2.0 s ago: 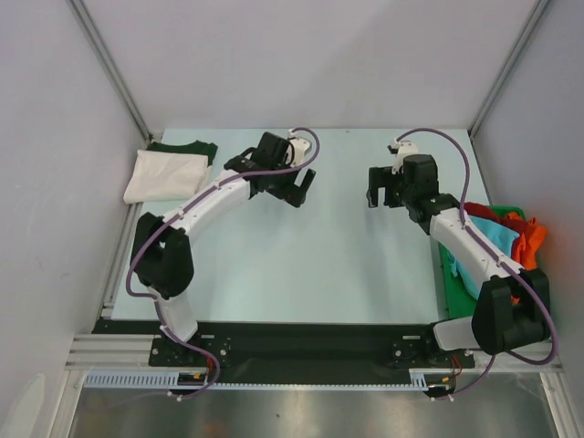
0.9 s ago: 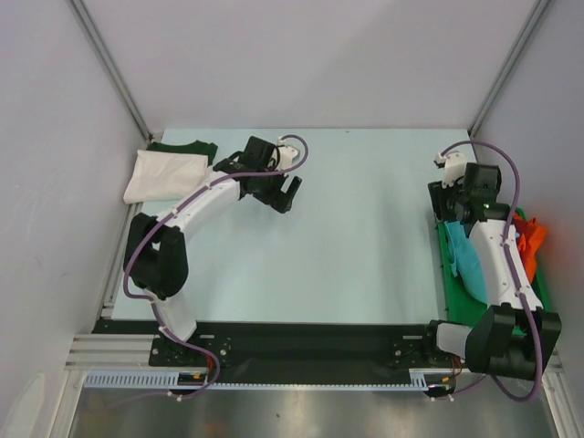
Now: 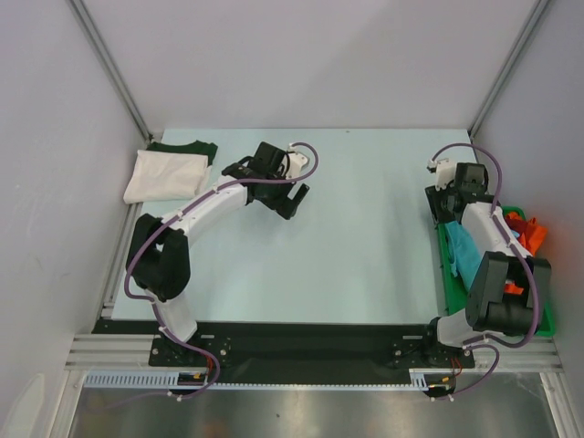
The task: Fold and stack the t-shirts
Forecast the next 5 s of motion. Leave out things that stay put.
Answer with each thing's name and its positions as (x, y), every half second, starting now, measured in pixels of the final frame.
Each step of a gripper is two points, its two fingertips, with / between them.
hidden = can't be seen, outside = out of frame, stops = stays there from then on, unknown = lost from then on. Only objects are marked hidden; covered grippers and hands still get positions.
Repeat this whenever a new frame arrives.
turquoise t-shirt: (478, 254) (478, 254) (469, 241) (429, 194) (316, 173) (325, 209) (329, 213) (331, 213) (331, 212) (301, 199) (300, 199)
robot's left gripper: (273, 198)/(294, 214) (271, 197)/(294, 214) (266, 194)/(290, 211) (252, 188)/(277, 203) (217, 185)/(245, 196) (227, 191)/(251, 202) (257, 197)/(274, 204) (268, 200)/(277, 202) (277, 202)/(277, 202) (253, 175)/(253, 175) (235, 183)/(235, 183)
robot's right gripper: (434, 216)/(445, 213) (442, 215)/(444, 215) (449, 178)/(449, 178) (398, 113)/(398, 113) (335, 63)/(335, 63) (385, 160)/(385, 160) (401, 169)/(401, 169) (405, 177)/(405, 177) (402, 177)/(402, 177) (381, 157)/(381, 157) (394, 169)/(394, 169)

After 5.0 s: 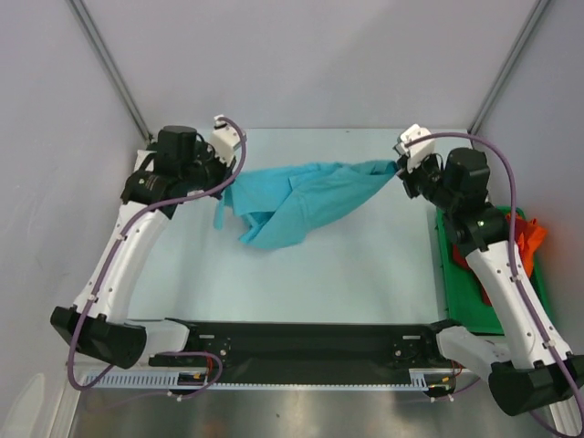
turquoise t-shirt: (299, 198) (312, 218) (315, 220) (315, 220) (316, 220) (304, 215) (310, 220) stops
robot's left gripper: (235, 179)/(235, 179) (242, 181)/(251, 187) (247, 209)/(258, 219) (265, 212)/(267, 214) (246, 195)/(246, 195) (203, 181)/(213, 186) (209, 193)/(216, 197) (220, 198)/(227, 201) (220, 197)/(228, 200) (223, 201)/(230, 204) (227, 204)/(227, 204)
robot's right gripper: (395, 164)/(395, 164) (398, 179)/(398, 179) (402, 189)/(402, 189) (409, 189)/(409, 189) (409, 192)/(409, 192) (410, 192)/(410, 192) (414, 191)/(414, 191) stops

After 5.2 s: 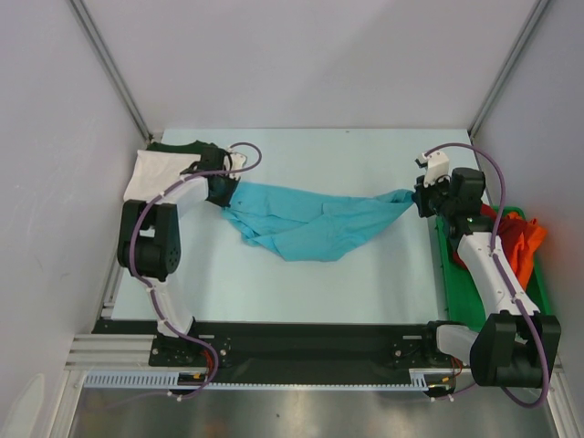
robot's left gripper: (227, 203)/(227, 203) (212, 200)/(212, 200) (207, 203)/(207, 203) (210, 204)/(210, 204) (227, 198)/(227, 198) (228, 201)/(228, 201) stops
robot's right gripper: (413, 196)/(413, 196) (414, 196)/(414, 196) (413, 151)/(413, 151) (406, 229)/(425, 219) (351, 196)/(353, 187) (331, 229)/(331, 222) (326, 227)/(326, 220) (326, 227)/(326, 222) (328, 231)/(328, 225) (328, 226)/(327, 221) (327, 223)/(327, 223)

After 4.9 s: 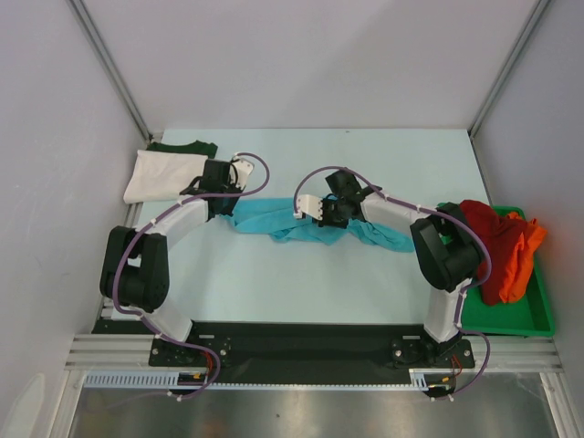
turquoise t-shirt: (321, 221) (323, 219) (330, 211) (339, 193) (339, 183) (338, 205) (332, 253) (320, 270) (318, 235) (318, 221) (317, 219)
robot's left gripper: (229, 205)/(229, 205) (227, 206)/(227, 206) (219, 192)/(219, 192) (207, 137)/(207, 137) (174, 115)/(174, 115) (86, 107)/(86, 107) (186, 157)/(186, 157) (223, 192)/(223, 192) (227, 158)/(227, 158) (225, 147)/(225, 147) (217, 143)/(217, 143)
robot's right gripper: (327, 224)/(327, 222) (336, 210)/(336, 210) (392, 168)/(392, 168) (453, 109)/(453, 109) (496, 93)/(496, 93) (576, 90)/(576, 90) (458, 114)/(458, 114) (394, 174)/(394, 174) (387, 128)/(387, 128) (380, 128)/(380, 128) (376, 122)/(376, 122)

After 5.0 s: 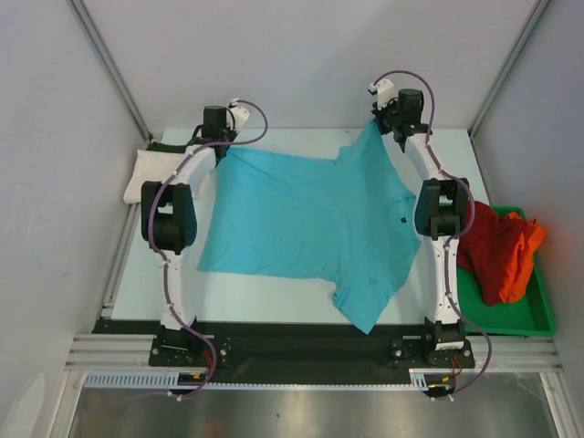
turquoise t-shirt: (317, 219) (315, 218) (315, 218) (315, 220) (315, 223) (315, 231) stops
robot's left gripper: (217, 143)/(217, 143) (219, 138)/(219, 138) (222, 142)/(222, 142) (222, 152)/(222, 152) (217, 153)/(217, 153) (212, 161)/(212, 161) (212, 186)/(212, 186) (209, 182)/(217, 187) (221, 191)/(224, 193) (221, 199)/(224, 200) (222, 200)/(225, 201)
robot's right gripper: (375, 120)/(375, 120) (383, 123)/(383, 123) (393, 120)/(393, 120) (393, 146)/(393, 146) (398, 156)/(398, 156) (402, 176)/(402, 176) (400, 207)/(400, 207) (385, 210)/(394, 204) (361, 194)/(368, 188) (348, 200)/(354, 194) (351, 200)/(351, 200)

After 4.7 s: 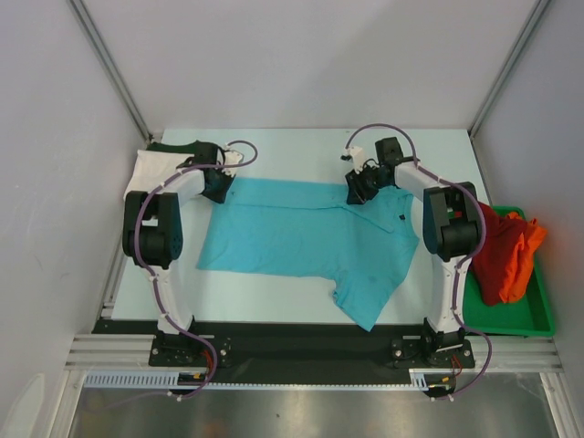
robot's right gripper: (348, 202)/(353, 197) (351, 202)/(351, 202) (352, 202)/(357, 196) (355, 197)/(355, 197) (353, 201)/(355, 199) (352, 196)/(358, 190) (353, 198)/(356, 195) (355, 200)/(355, 200) (351, 211)/(351, 211) (351, 216)/(355, 211) (372, 207)/(380, 199)

